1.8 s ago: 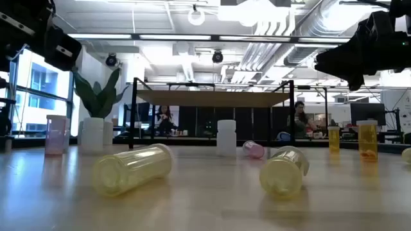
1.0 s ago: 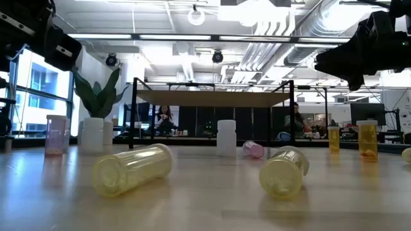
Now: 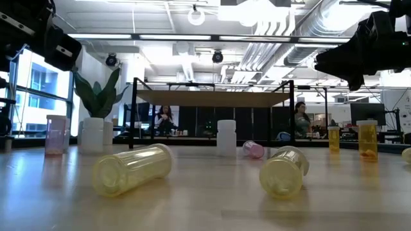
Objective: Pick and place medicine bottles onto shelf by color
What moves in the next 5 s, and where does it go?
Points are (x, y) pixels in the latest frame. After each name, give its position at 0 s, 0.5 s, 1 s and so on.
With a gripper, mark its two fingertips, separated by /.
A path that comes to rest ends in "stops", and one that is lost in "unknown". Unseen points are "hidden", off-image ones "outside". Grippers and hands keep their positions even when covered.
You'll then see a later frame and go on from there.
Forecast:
robot's left gripper: (44, 13)/outside (44, 13)/outside (44, 14)/outside (53, 22)/outside (102, 49)/(92, 22) (110, 35)/(102, 11) (113, 18)/outside (112, 59)/(104, 47) (104, 97)/(97, 89) (99, 116)/(91, 111) (102, 125)/(93, 120)

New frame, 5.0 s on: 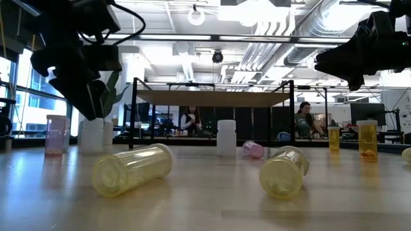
white medicine bottle: (92, 135) (92, 135) (107, 117) (135, 81) (159, 56) (163, 62) (166, 80) (166, 86) (165, 89) stops
robot's left gripper: (102, 125)/(93, 120) (98, 131)/(91, 130) (98, 130)/(93, 130) (141, 76)/(141, 73) (159, 44)/(163, 43) (165, 62)/(171, 61) (163, 80)/(169, 79) (160, 85)/(166, 84) (161, 87)/(168, 86) (164, 84)/(173, 83) (172, 49)/(180, 45)

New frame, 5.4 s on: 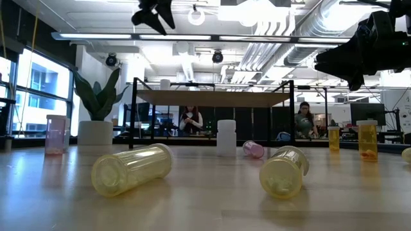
robot's left gripper: (165, 35)/(172, 29) (169, 35)/(176, 24) (172, 37)/(181, 22) (171, 39)/(178, 22) (161, 9)/outside (150, 7)/outside (151, 7)/outside (151, 7)/outside stops
robot's right gripper: (315, 61)/(314, 69) (315, 58)/(314, 67) (318, 30)/(315, 42) (327, 26)/(328, 36) (335, 37)/(344, 44) (340, 35)/(355, 40) (337, 57)/(353, 60) (334, 74)/(348, 78) (340, 74)/(355, 78) (327, 98)/(342, 104) (326, 115)/(341, 118)

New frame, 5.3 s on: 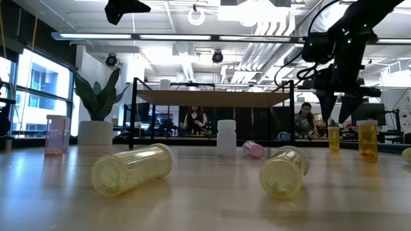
small amber pill bottle: (334, 139) (334, 139) (335, 139) (339, 138) (337, 116) (320, 77) (294, 60) (269, 70) (263, 78) (258, 85) (256, 89)
robot's left gripper: (150, 10)/outside (150, 10)/outside (150, 11)/outside (150, 11)/outside (150, 12)/outside (149, 19)/(152, 7) (148, 23)/(151, 12) stops
robot's right gripper: (325, 123)/(339, 124) (325, 130)/(339, 130) (328, 132)/(338, 133) (331, 133)/(339, 133) (337, 115)/(345, 116) (316, 71)/(323, 72) (290, 54)/(296, 55) (266, 65)/(270, 66) (257, 81)/(261, 82) (252, 85)/(256, 86) (253, 85)/(257, 86)

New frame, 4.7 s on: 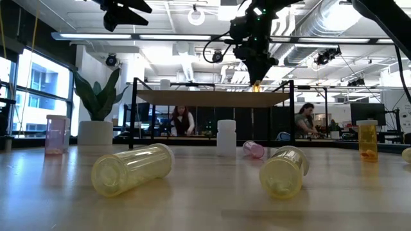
pink pill bottle: (55, 135) (55, 135) (55, 135) (55, 135) (55, 135) (55, 135) (55, 135) (56, 135) (33, 144) (17, 150) (17, 150)
robot's left gripper: (148, 24)/(151, 13) (148, 23)/(151, 12) (147, 25)/(150, 14) (146, 27)/(149, 16) (121, 40)/(122, 29) (93, 59)/(87, 46) (69, 81)/(56, 70) (62, 110)/(48, 106) (65, 122)/(54, 121) (58, 109)/(56, 105) (67, 94)/(73, 93)
robot's right gripper: (252, 85)/(256, 86) (253, 85)/(256, 86) (251, 85)/(257, 86) (246, 75)/(252, 76) (249, 50)/(256, 53) (262, 31)/(269, 33) (261, 26)/(268, 28) stops

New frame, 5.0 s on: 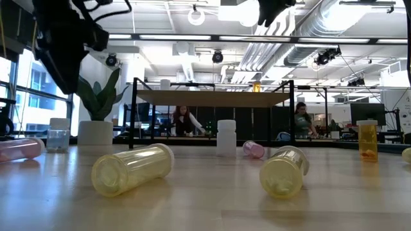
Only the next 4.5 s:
clear bottle with white cap: (59, 135) (59, 135) (59, 135) (59, 135) (60, 134) (67, 126) (74, 118) (109, 80) (143, 50) (150, 47)
robot's left gripper: (67, 94)/(73, 93) (59, 101)/(70, 100) (55, 109)/(68, 108) (53, 117)/(66, 119) (55, 124)/(66, 127) (56, 125)/(66, 128) (56, 124)/(62, 125) (111, 71)/(115, 68) (142, 40)/(145, 37) (148, 46)/(152, 44)

